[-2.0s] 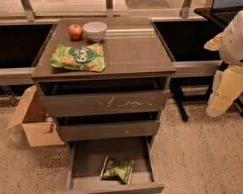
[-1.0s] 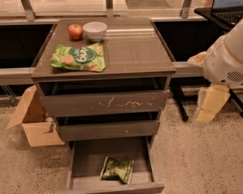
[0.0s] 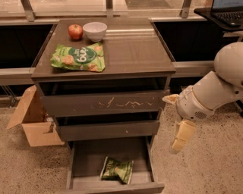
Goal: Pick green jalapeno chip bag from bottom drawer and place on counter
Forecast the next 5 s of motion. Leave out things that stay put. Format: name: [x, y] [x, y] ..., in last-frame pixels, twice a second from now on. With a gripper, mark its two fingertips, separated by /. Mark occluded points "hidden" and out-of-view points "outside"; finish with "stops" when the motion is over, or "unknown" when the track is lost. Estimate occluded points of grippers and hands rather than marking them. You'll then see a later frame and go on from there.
robot gripper: [163, 99]/[173, 152] [156, 103]/[167, 155] [146, 117]/[155, 165] [140, 127]/[146, 171] [136, 132]/[143, 174] [135, 134]/[141, 175] [133, 140]/[140, 178] [130, 146]/[136, 182] [129, 148]/[134, 183] [126, 148]/[130, 182] [124, 149]/[126, 181]

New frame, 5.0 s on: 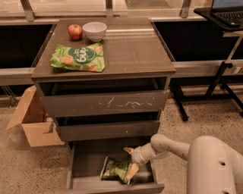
green jalapeno chip bag: [117, 171] [117, 171] [117, 171] [117, 170] [117, 170] [118, 167] [120, 165] [123, 161] [125, 160] [126, 159] [126, 158]
robot gripper: [124, 149]/[126, 181] [123, 151]/[123, 181] [121, 153]/[120, 181] [119, 155]/[117, 180] [118, 157]/[115, 178] [118, 158]/[115, 173] [120, 159]/[117, 169] [123, 154]/[121, 165] [124, 153]/[122, 165] [125, 152]/[124, 164] [125, 152]/[125, 165]

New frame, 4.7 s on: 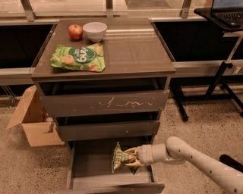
green jalapeno chip bag: [126, 158] [127, 158] [128, 152] [131, 144] [135, 132] [138, 121] [141, 101] [144, 80] [146, 68] [144, 60] [141, 43]
robot gripper: [125, 152]/[124, 164] [125, 152]/[125, 165] [126, 146]/[127, 159] [129, 137]/[130, 151] [133, 124]/[134, 139] [135, 113]/[137, 129] [138, 93]/[140, 109] [141, 73]/[143, 88] [143, 61]/[145, 75] [141, 53]/[144, 67] [139, 37]/[140, 50]

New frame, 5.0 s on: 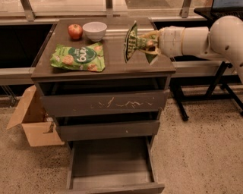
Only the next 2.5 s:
green jalapeno chip bag: [141, 43] [138, 27] [137, 21] [126, 19] [121, 25] [119, 35]
robot gripper: [139, 37]/[140, 50] [137, 21]/[137, 34] [136, 14]/[136, 27] [127, 12]/[125, 25] [124, 9]/[119, 29] [123, 6]/[115, 35]

